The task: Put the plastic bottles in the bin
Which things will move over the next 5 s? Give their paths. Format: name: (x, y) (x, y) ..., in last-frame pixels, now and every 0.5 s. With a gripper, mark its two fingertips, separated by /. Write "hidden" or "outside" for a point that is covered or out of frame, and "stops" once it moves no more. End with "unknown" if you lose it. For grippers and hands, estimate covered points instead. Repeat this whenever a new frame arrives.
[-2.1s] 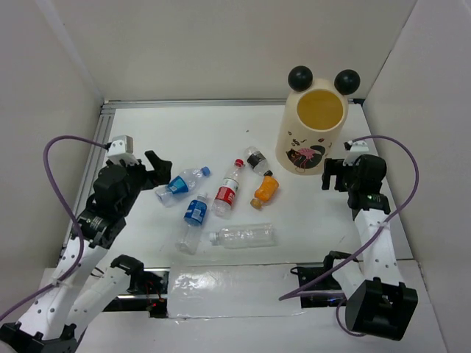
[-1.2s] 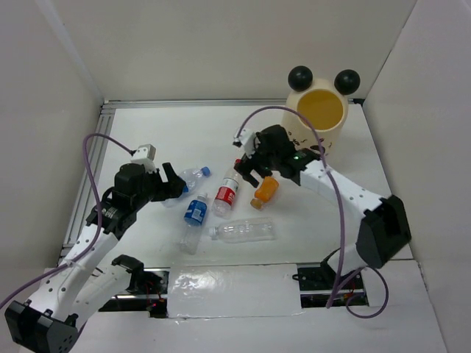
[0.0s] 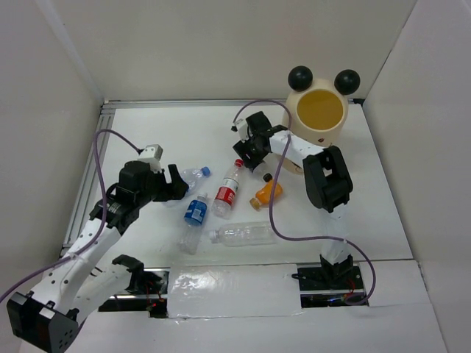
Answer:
small black-label bottle: (258, 165) (287, 121) (310, 101) hidden hidden hidden hidden hidden hidden hidden hidden
blue-label bottle with white cap: (193, 223) (193, 223) (193, 223) (193, 223) (193, 223) (201, 216) (266, 144) (320, 85) (321, 93) (316, 120) (321, 129)
robot's left gripper: (167, 186)/(188, 186) (184, 205)/(206, 208) (185, 215)/(207, 217) (182, 219)/(205, 220) (180, 218)/(203, 220) (194, 210)/(210, 213) (252, 126)/(270, 134) (316, 77)/(334, 86) (312, 80)/(337, 91) (304, 83)/(331, 100) (178, 143)/(206, 148)
robot's right gripper: (246, 166)/(257, 156) (249, 107)/(260, 89) (298, 106)/(308, 88) (302, 114)/(308, 95) (311, 114)/(321, 86) (313, 132)/(322, 109) (320, 145)/(320, 145) (315, 178)/(318, 170) (309, 194)/(318, 171) (295, 208)/(296, 182) (275, 201)/(267, 179)

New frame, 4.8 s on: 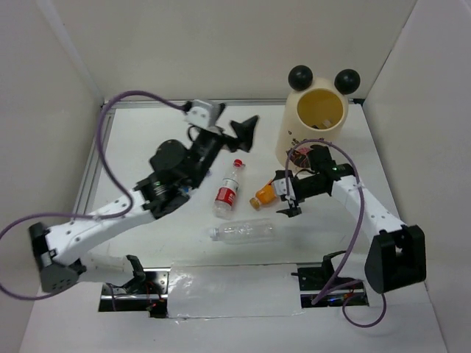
small orange bottle: (266, 193) (266, 195) (261, 183) (291, 126) (308, 111) hidden hidden hidden hidden hidden hidden
blue-label bottle with blue cap: (181, 185) (181, 185) (181, 185) (183, 187) (184, 188) (187, 191) (199, 166) (265, 99) (314, 87) (325, 92) (315, 110)
robot's left gripper: (227, 104)/(257, 115) (160, 171)/(187, 174) (169, 173)/(192, 176) (178, 175)/(199, 181) (176, 178)/(197, 184) (180, 185)/(200, 193) (184, 179)/(203, 186) (267, 88)/(283, 103) (316, 82)/(330, 93) (322, 84)/(339, 95) (320, 90)/(339, 103)
robot's right gripper: (276, 211)/(270, 185) (272, 198)/(262, 179) (269, 188)/(261, 174) (283, 122)/(291, 103) (310, 119)/(327, 99) (314, 119)/(332, 97) (316, 131)/(328, 114) (309, 172)/(321, 148) (309, 188)/(309, 188) (307, 191)/(309, 187) (303, 200)/(313, 179)

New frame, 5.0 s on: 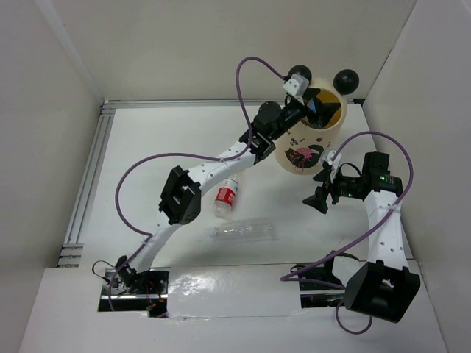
clear unlabelled bottle: (243, 231) (243, 231) (243, 231) (243, 232) (251, 182) (296, 128) (309, 100) (316, 108) (321, 116) stops
red-label bottle with red cap: (228, 189) (228, 189) (228, 189) (228, 189) (228, 189) (228, 189) (230, 188) (230, 188) (232, 185) (251, 158) (269, 131)
robot's left gripper: (320, 90)/(340, 103) (257, 100)/(281, 121) (173, 199)/(196, 202) (164, 202)/(188, 201) (176, 200)/(200, 200) (197, 199)/(219, 203) (205, 196)/(227, 201) (207, 196)/(229, 202) (223, 177)/(245, 183) (225, 181)/(234, 184) (271, 126)/(283, 133)
robot's right gripper: (303, 200)/(313, 179) (280, 219)/(276, 194) (246, 236)/(241, 215) (241, 238)/(239, 225) (250, 193)/(248, 178) (288, 133)/(293, 118) (297, 103)/(302, 86) (305, 122)/(311, 96) (304, 124)/(312, 93) (318, 131)/(330, 106) (341, 128)/(354, 115)

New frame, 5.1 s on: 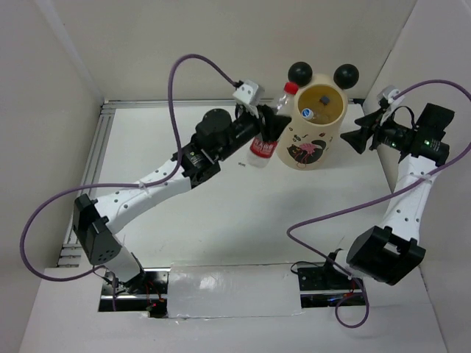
red-label bottle with red cap: (272, 126) (314, 82) (311, 75) (304, 79) (304, 81) (305, 83) (306, 86) (307, 88) (308, 87) (311, 85) (322, 91)
robot's left gripper: (278, 110)/(291, 117) (318, 67)/(332, 73) (308, 56)/(322, 57) (298, 62)/(309, 62) (299, 63)/(310, 64) (301, 66)/(313, 68) (301, 70)/(315, 72) (301, 72)/(318, 75) (301, 74)/(323, 79) (301, 75)/(324, 81) (300, 67)/(324, 75)
robot's right gripper: (341, 134)/(354, 121) (334, 163)/(338, 158) (332, 169)/(335, 165) (326, 175)/(330, 168) (311, 181)/(315, 171) (310, 181)/(314, 171) (315, 155)/(317, 148) (316, 138)/(319, 127) (317, 140)/(321, 128) stops

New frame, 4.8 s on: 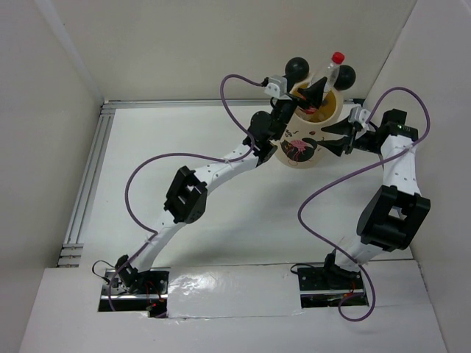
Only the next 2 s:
red-label bottle with red cap: (319, 87) (326, 97) (330, 102) stops
robot's left gripper: (300, 70)/(324, 77) (299, 67)/(324, 75) (295, 76)/(319, 87) (248, 105)/(273, 117) (185, 180)/(208, 184)
robot's right gripper: (317, 142)/(321, 129) (318, 144)/(323, 128) (314, 145)/(320, 129) (317, 169)/(328, 146) (325, 184)/(346, 181)

